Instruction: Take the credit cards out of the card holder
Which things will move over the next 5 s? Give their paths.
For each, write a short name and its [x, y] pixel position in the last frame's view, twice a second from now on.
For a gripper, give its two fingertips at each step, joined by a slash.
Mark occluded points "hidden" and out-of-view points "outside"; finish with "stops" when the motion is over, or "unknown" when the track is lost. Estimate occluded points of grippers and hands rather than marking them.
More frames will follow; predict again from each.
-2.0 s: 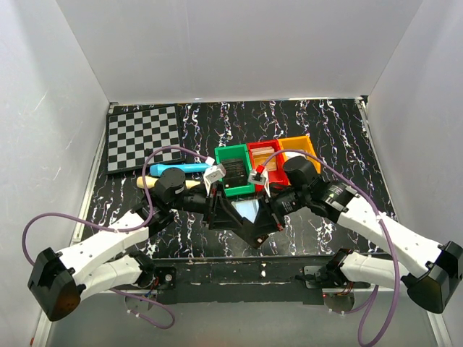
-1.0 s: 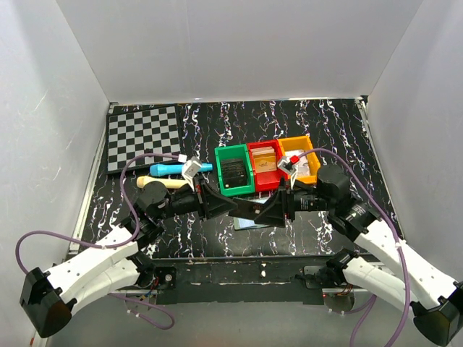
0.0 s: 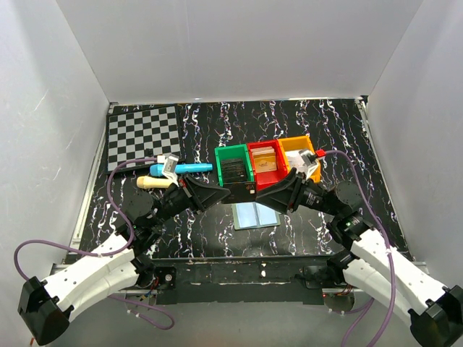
black credit card: [239, 192] [240, 193] [242, 193] [245, 207] [247, 218] [247, 218] [247, 218] [247, 216] [246, 209] [242, 198] [236, 183]
robot's left gripper: [229, 189]/[229, 189] [231, 189]/[231, 189] [231, 188]/[235, 193] [222, 162]/[226, 175] [244, 198]/[244, 208] [248, 209]/[249, 214] [248, 210]/[248, 213] [248, 208]/[249, 212] [248, 209]/[248, 209] [236, 181]/[236, 181] [235, 171]/[235, 171]
robot's right gripper: [257, 197]/[258, 191] [255, 198]/[255, 195] [254, 197]/[254, 197] [259, 212]/[259, 212] [259, 219]/[259, 219] [259, 219]/[259, 219] [259, 219]/[259, 219] [259, 219]/[259, 219] [259, 220]/[259, 216] [267, 203]/[274, 197] [279, 191]/[291, 190]

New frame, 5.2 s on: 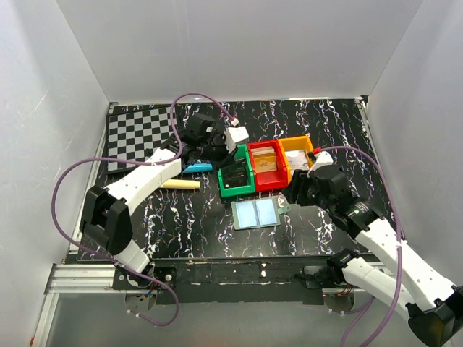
robot's left gripper: [236, 162]/[236, 162] [234, 165]/[234, 165] [237, 169]/[237, 169] [237, 175]/[237, 175] [238, 181]/[238, 181] [240, 180]/[240, 180] [239, 176]/[239, 176] [238, 175]/[238, 175] [236, 173]/[236, 175] [233, 168]/[234, 171] [236, 150]/[238, 153]
robot's right gripper: [283, 190]/[297, 190] [282, 190]/[295, 189] [280, 197]/[292, 197] [278, 197]/[290, 197] [278, 197]/[290, 197] [278, 198]/[290, 197] [278, 198]/[290, 197] [278, 197]/[290, 197] [278, 197]/[290, 197] [278, 197]/[290, 197] [281, 201]/[297, 202]

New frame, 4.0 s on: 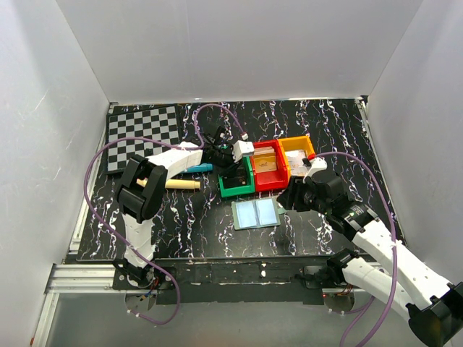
robot's left gripper: [236, 172]/[236, 174] [233, 167]/[234, 170] [236, 152]/[238, 154] [206, 185]/[222, 180] [194, 214]/[208, 203] [206, 216]/[223, 210] [225, 220]/[239, 218] [238, 210]/[253, 210] [240, 213]/[255, 214] [242, 216]/[256, 217] [248, 218]/[262, 220]
robot's right gripper: [278, 197]/[290, 197] [278, 197]/[290, 197] [281, 201]/[298, 202] [285, 209]/[302, 212] [282, 209]/[295, 212] [285, 208]/[287, 209] [282, 218]/[282, 218] [286, 222]/[287, 222] stops

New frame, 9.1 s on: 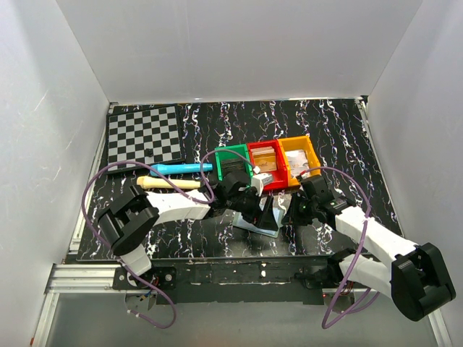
robot's left gripper: [268, 222]/[278, 228] [243, 214]/[256, 218] [239, 217]/[253, 220] [241, 219]/[254, 221] [247, 219]/[259, 222] [250, 216]/[262, 220] [251, 217]/[258, 219] [241, 216]/[251, 218] [242, 211]/[254, 214] [245, 217]/[257, 221] [247, 218]/[259, 222]

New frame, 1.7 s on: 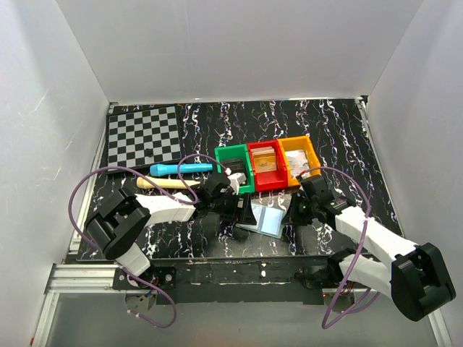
robot's left gripper: [243, 220]/[256, 223] [249, 216]/[261, 220] [249, 216]/[261, 220] [250, 216]/[257, 217] [235, 213]/[248, 215] [244, 216]/[256, 219] [245, 219]/[257, 222] [251, 219]/[263, 223] [251, 220]/[263, 224] [245, 217]/[259, 221] [246, 218]/[259, 222]

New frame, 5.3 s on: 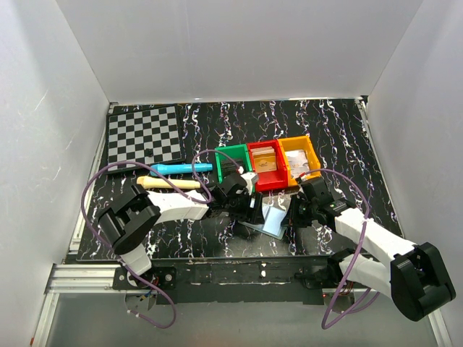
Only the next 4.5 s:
robot's left gripper: [251, 218]/[264, 222] [259, 221]/[271, 227] [267, 229]/[277, 235] [274, 234]/[283, 241] [271, 226]/[281, 235] [246, 214]/[260, 217] [247, 219]/[261, 222] [240, 212]/[255, 215] [247, 216]/[262, 220] [249, 219]/[263, 223]

